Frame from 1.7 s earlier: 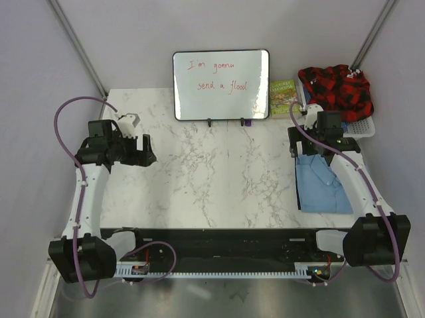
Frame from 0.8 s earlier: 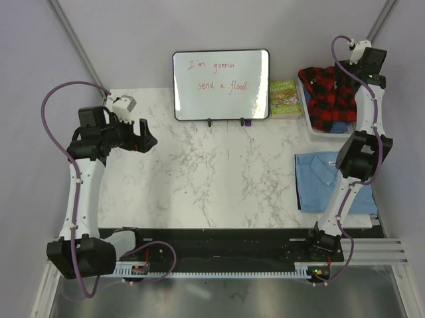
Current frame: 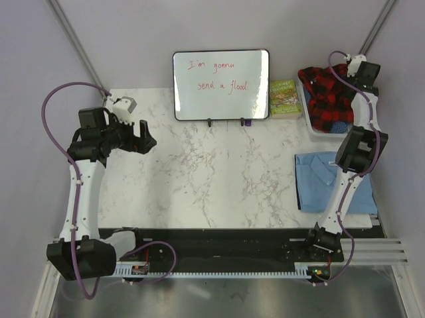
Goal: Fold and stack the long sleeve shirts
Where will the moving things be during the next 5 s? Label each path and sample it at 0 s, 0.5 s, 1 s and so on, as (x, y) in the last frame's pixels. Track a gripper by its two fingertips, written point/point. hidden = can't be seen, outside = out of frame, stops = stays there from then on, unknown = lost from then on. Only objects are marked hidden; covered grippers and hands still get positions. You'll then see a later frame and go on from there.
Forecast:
red and black plaid shirt: (331, 96) (282, 102) (234, 107) (210, 157) (210, 160) (211, 163) (211, 165) (212, 166) (205, 175) (195, 187) (202, 187)
robot's left gripper: (136, 136)/(155, 141) (133, 133)/(153, 138) (128, 132)/(149, 133) (133, 143)/(154, 150) (149, 168)/(164, 175) (155, 154)/(166, 156) (167, 157)/(175, 158) (179, 165)/(188, 164) (173, 144)/(173, 144) (201, 116)/(201, 116) (227, 122)/(237, 133)
robot's right gripper: (350, 92)/(351, 91) outside outside (252, 145)/(270, 138) (233, 184)/(243, 172) (218, 190)/(222, 179) (221, 171)/(221, 171) (229, 159)/(229, 159) (226, 171)/(226, 171) (232, 169)/(245, 149) (261, 143)/(280, 131)

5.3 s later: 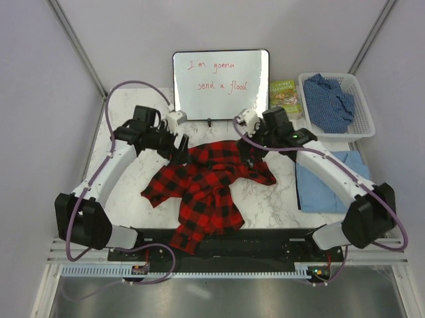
red and black plaid shirt: (207, 187) (207, 187) (210, 187) (216, 186) (217, 186) (223, 181) (217, 176) (212, 170) (226, 149) (236, 141) (237, 143)
robot's left gripper: (177, 150)/(191, 160) (158, 183)/(166, 187) (150, 138)/(150, 138) (160, 156)/(173, 163) (161, 176)/(171, 183) (169, 150)/(169, 150) (184, 93)/(184, 93) (195, 92)/(195, 92) (178, 156)/(187, 168) (195, 156)/(203, 170) (218, 165)/(218, 165)
robot's right gripper: (241, 159)/(254, 143) (235, 170)/(243, 156) (246, 153)/(246, 153) (254, 147)/(254, 147) (256, 154)/(256, 154) (251, 164)/(262, 146) (207, 144)/(217, 123) (201, 111)/(201, 111) (239, 88)/(239, 88) (243, 93)/(243, 93) (246, 92)/(246, 92)

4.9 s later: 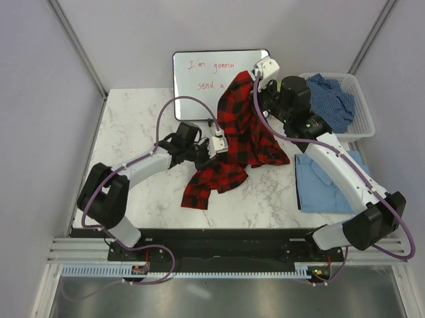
red and black plaid shirt: (236, 141) (242, 160) (242, 160) (247, 165) (252, 171) (257, 177) (259, 189) (260, 185) (260, 181) (260, 178) (245, 176)
robot's left gripper: (217, 164)/(217, 164) (220, 215)/(214, 234) (206, 170)/(212, 185) (202, 176)/(202, 177) (257, 228)/(257, 230) (214, 204)/(213, 225) (213, 183)/(219, 194) (223, 175)/(228, 184) (226, 169)/(231, 177) (217, 173)/(217, 173) (173, 148)/(173, 148)
robot's right gripper: (246, 92)/(246, 92) (250, 94)/(250, 94) (253, 98)/(253, 98) (253, 98)/(253, 98) (256, 97)/(256, 97) (263, 96)/(263, 96) (279, 113)/(279, 113) (279, 105)/(279, 105) (279, 99)/(279, 99) (285, 94)/(285, 94) (281, 102)/(281, 102)

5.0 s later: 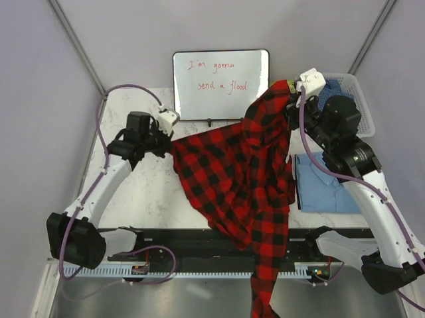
red and black plaid shirt: (244, 176) (240, 164) (295, 221) (306, 223) (295, 221) (295, 220) (292, 222) (288, 225) (286, 223) (252, 198) (241, 199)
robot's left gripper: (171, 145)/(171, 145) (132, 125)/(132, 125) (50, 192)/(50, 192) (158, 166)/(169, 183) (219, 191)/(223, 205) (241, 214)/(242, 232) (235, 191)/(231, 216) (248, 222)/(239, 243) (241, 229)/(241, 229) (188, 169)/(188, 169) (130, 158)/(130, 158)
robot's right gripper: (280, 102)/(280, 102) (307, 94)/(307, 94) outside (311, 124)/(311, 124) (333, 124)/(333, 124) (337, 120)/(337, 120) (302, 129)/(302, 129) (299, 150)/(299, 150) (294, 150)/(294, 150) (289, 104)/(289, 104) (309, 142)/(309, 142)

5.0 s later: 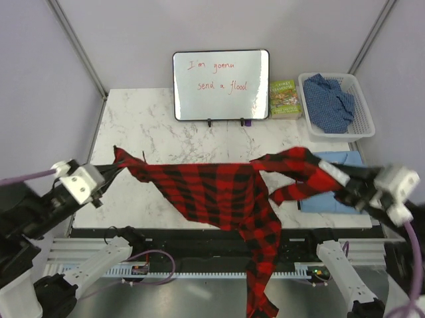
red and black plaid shirt: (240, 199) (238, 190) (211, 180) stops
robot's left gripper: (126, 160)/(126, 160) (150, 137)/(150, 137) (153, 109)/(163, 116) (138, 154)/(152, 163) (142, 185)/(153, 192) (131, 169)/(142, 174) (124, 171)/(135, 177) (135, 207)/(139, 211) (136, 198)/(141, 202) (138, 192)/(143, 197) (133, 192)/(139, 197)
robot's right gripper: (313, 151)/(313, 151) (289, 100)/(289, 100) (252, 100)/(269, 88) (272, 146)/(285, 137) (261, 186)/(264, 183) (281, 174)/(283, 170) (234, 172)/(236, 165) (207, 192)/(209, 187) (209, 180)/(211, 176) (212, 178)/(214, 174) (219, 172)/(221, 169)

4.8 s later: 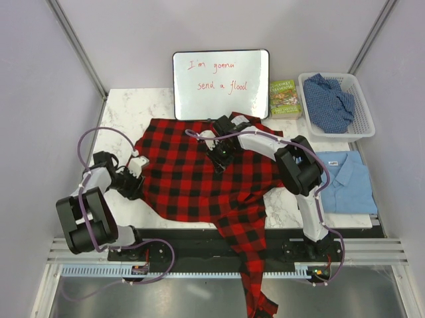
robot's left gripper: (137, 192)/(142, 196) (126, 195)/(131, 200) (126, 202)/(130, 210) (186, 190)/(185, 208) (248, 242)/(236, 261) (253, 250)/(248, 258) (255, 241)/(255, 241) (231, 211)/(231, 211) (222, 224)/(222, 224) (214, 197)/(209, 215) (255, 202)/(251, 215)
robot's right gripper: (218, 173)/(220, 169) (219, 172)/(221, 169) (220, 174)/(223, 170) (232, 176)/(235, 172) (250, 189)/(252, 187) (251, 194)/(253, 191) (252, 195)/(254, 193) (255, 197)/(257, 195) (261, 184)/(263, 181) (269, 186)/(272, 183) (269, 185)/(272, 183)

